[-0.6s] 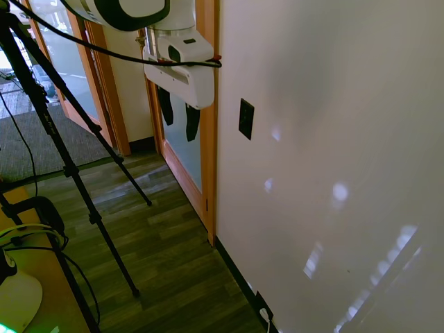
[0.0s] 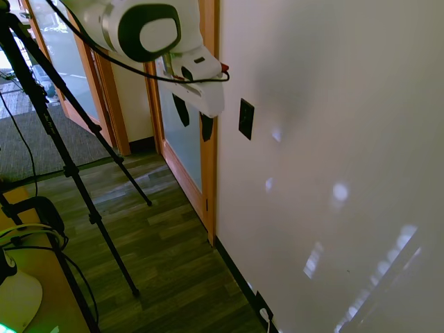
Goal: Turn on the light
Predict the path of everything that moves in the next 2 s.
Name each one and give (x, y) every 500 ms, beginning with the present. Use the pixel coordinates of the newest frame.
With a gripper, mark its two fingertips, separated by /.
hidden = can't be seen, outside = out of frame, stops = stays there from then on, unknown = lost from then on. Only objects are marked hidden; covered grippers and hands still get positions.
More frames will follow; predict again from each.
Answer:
robot gripper: (187, 126)/(206, 141) (223, 117)/(237, 134) (234, 120)/(245, 136) (236, 117)/(244, 133) (236, 115)/(243, 131)

